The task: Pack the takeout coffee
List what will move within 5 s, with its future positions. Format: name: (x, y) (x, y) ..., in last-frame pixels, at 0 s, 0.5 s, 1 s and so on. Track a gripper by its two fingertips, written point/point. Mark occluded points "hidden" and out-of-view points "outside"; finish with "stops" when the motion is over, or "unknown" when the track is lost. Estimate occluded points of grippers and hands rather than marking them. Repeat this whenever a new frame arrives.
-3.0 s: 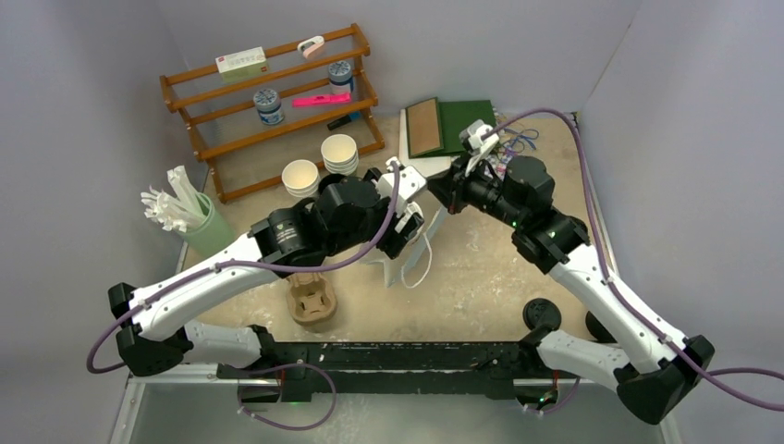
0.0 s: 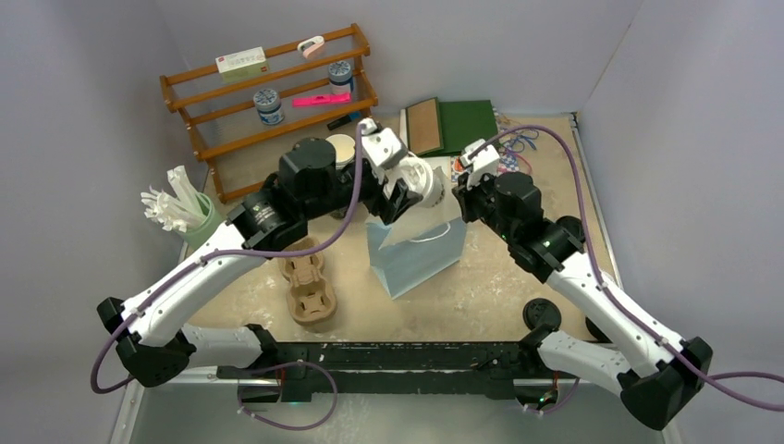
light blue paper bag: (416, 243) (448, 195) (462, 193) stops
white lidded coffee cup: (418, 183) (386, 149) hidden hidden hidden (377, 188) stops
left gripper: (418, 200)/(405, 168) (387, 167)/(375, 135) (386, 193)/(371, 171) (388, 192)/(370, 174) (391, 190)/(368, 176) (387, 193)/(363, 182) (372, 205)/(352, 193) (357, 216)/(340, 204) (342, 227)/(328, 216) (328, 239)/(317, 227) (313, 250)/(305, 238)
right gripper: (456, 193)/(458, 199) (487, 150)/(489, 157) (497, 147)/(498, 157) (495, 146)/(499, 164) (493, 145)/(499, 171) (482, 151)/(490, 181) (456, 168)/(462, 195) (429, 185)/(434, 210) (403, 202)/(406, 224) (377, 220)/(378, 239) (351, 237)/(351, 254)

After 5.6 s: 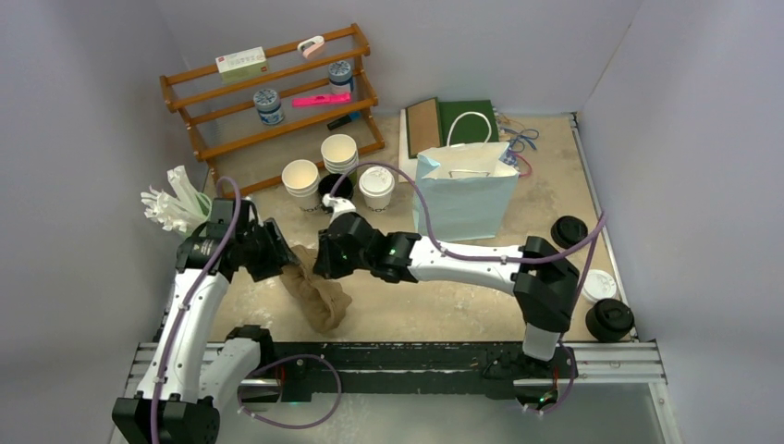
brown pulp cup carrier: (314, 287) (315, 287) (314, 287) (314, 287) (313, 287) (308, 287) (293, 280) (270, 260) (247, 243) (241, 225) (287, 247)
stack of brown pulp cup carriers: (316, 291) (316, 291) (316, 291) (316, 291) (316, 290) (314, 289) (313, 288) (316, 284) (321, 274) (293, 264) (300, 264)
left gripper: (294, 265)/(290, 253) (304, 275)/(303, 264) (302, 269)/(300, 260) (300, 267)/(299, 258) (298, 268)/(297, 261) (290, 268)/(289, 262) (275, 258)/(274, 252) (256, 237)/(255, 231) (239, 225)/(237, 218) (234, 214)/(231, 207) (268, 239)/(267, 231)
right gripper: (317, 259)/(315, 272) (327, 244)/(325, 272) (316, 248)/(316, 276) (309, 247)/(309, 276) (309, 251)/(309, 277) (310, 254)/(309, 276) (311, 251)/(309, 275) (318, 251)/(316, 276) (331, 264)/(328, 282) (298, 251)/(297, 274) (346, 254)/(365, 271)

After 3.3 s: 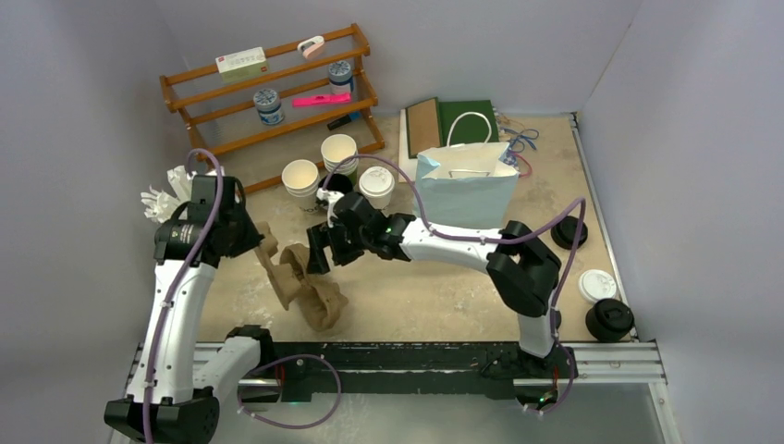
brown pulp cup carrier: (278, 266) (254, 250) (238, 227) (271, 239) (332, 265) (370, 277) (382, 276) (394, 275) stops
stack of brown pulp cup carriers: (312, 287) (323, 278) (299, 266) stops
left gripper: (262, 242)/(261, 235) (244, 229)/(243, 223) (231, 214)/(229, 207) (256, 230)/(254, 223) (324, 249)/(325, 241) (355, 248)/(355, 239) (339, 235)/(334, 223) (323, 223)/(314, 208) (316, 219)/(307, 203) (312, 218)/(304, 201) (308, 217)/(302, 200)
right gripper: (310, 245)/(309, 272) (332, 263)/(330, 281) (301, 254)/(298, 277) (329, 253)/(341, 272) (377, 255)/(393, 274) (393, 262)/(409, 282) (383, 275)/(408, 294) (374, 287)/(406, 305) (373, 287)/(405, 301) (376, 282)/(404, 291) (378, 276)/(403, 282)

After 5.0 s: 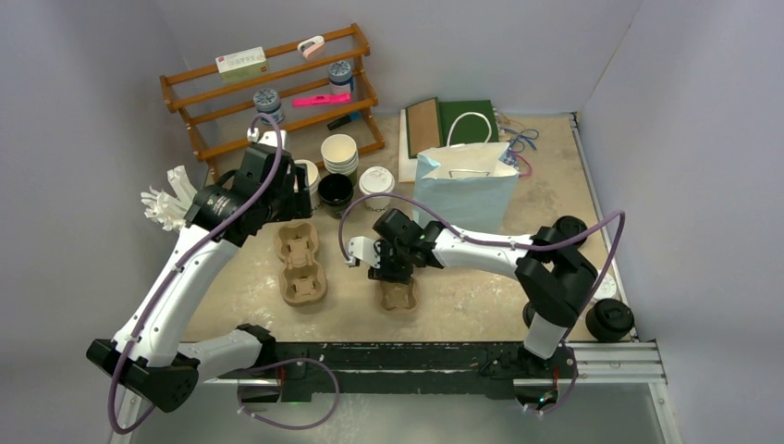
light blue paper bag: (463, 193) (463, 193) (463, 193) (463, 193) (463, 193) (463, 194) (463, 196) (463, 198) (462, 200) (463, 207) (463, 210)
brown pulp cup carrier: (396, 271) (392, 266) (368, 212) (396, 168) (439, 131) (453, 132) (458, 146) (461, 150) (453, 149) (466, 167) (463, 175)
left gripper: (307, 217)/(301, 200) (307, 217)/(301, 200) (302, 200)/(294, 181) (347, 186)/(340, 169) (407, 174)/(403, 162) (429, 178)/(426, 169) (431, 182)/(428, 173) (432, 193)/(429, 184) (431, 199)/(428, 191) (421, 195)/(420, 189) (421, 197)/(419, 191)
right gripper: (379, 276)/(403, 281) (379, 269)/(398, 273) (364, 205)/(373, 214) (396, 159)/(403, 170) (441, 124)/(449, 134) (456, 125)/(465, 134) (458, 140)/(466, 148) (461, 144)/(468, 151) (454, 141)/(463, 150) (462, 159)/(470, 167) (462, 171)/(468, 179)

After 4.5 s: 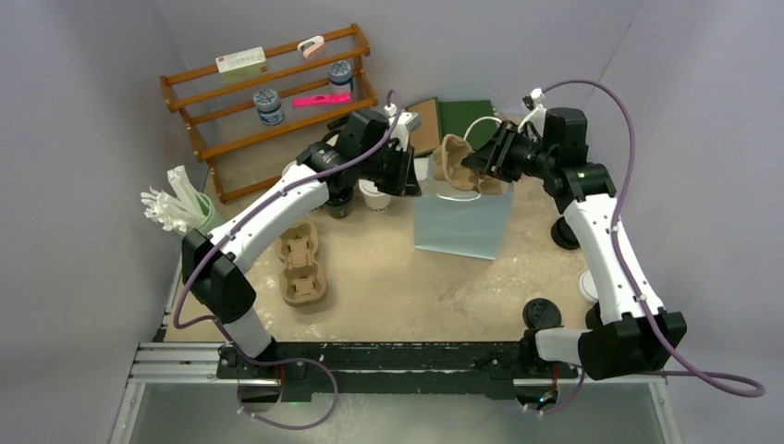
light blue paper bag: (463, 207) (463, 210) (464, 213) (465, 216) (466, 218) (468, 223) (469, 225) (470, 227) (467, 233) (463, 237) (461, 237)
brown pulp cup carrier: (467, 168) (463, 175) (460, 183) (458, 190) (461, 195) (463, 207) (462, 212) (463, 219) (462, 228) (459, 232) (457, 235)
left gripper: (420, 195)/(419, 189) (421, 198)/(419, 191) (421, 200)/(420, 194) (422, 203)/(421, 197) (427, 206)/(426, 200) (430, 215)/(429, 209) (433, 219)/(432, 213) (437, 219)/(435, 209) (441, 204)/(437, 188) (449, 187)/(444, 177) (449, 179)/(446, 172)
right gripper: (463, 161)/(470, 168) (462, 172)/(468, 179) (461, 183)/(466, 191) (461, 193)/(465, 201) (466, 198)/(468, 206) (465, 209)/(468, 218) (464, 213)/(466, 222) (462, 216)/(465, 224) (459, 224)/(463, 233) (454, 229)/(459, 239) (454, 231)/(458, 241)

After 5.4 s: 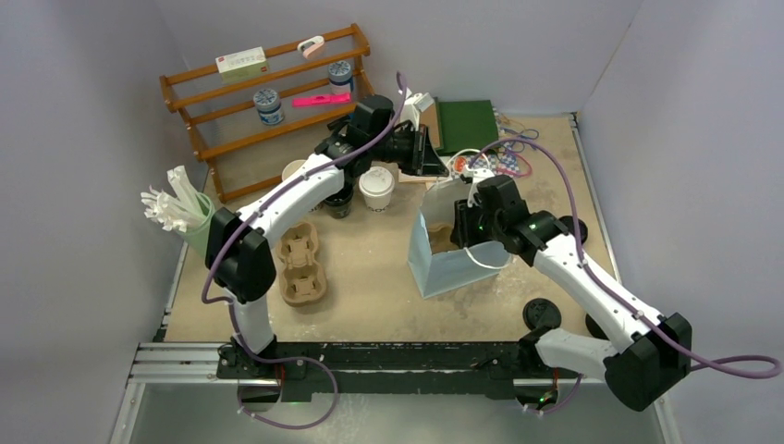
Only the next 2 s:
left gripper: (448, 175)/(446, 170) (447, 171)/(444, 166) (442, 179)/(439, 171) (442, 225)/(434, 207) (441, 271)/(430, 242)

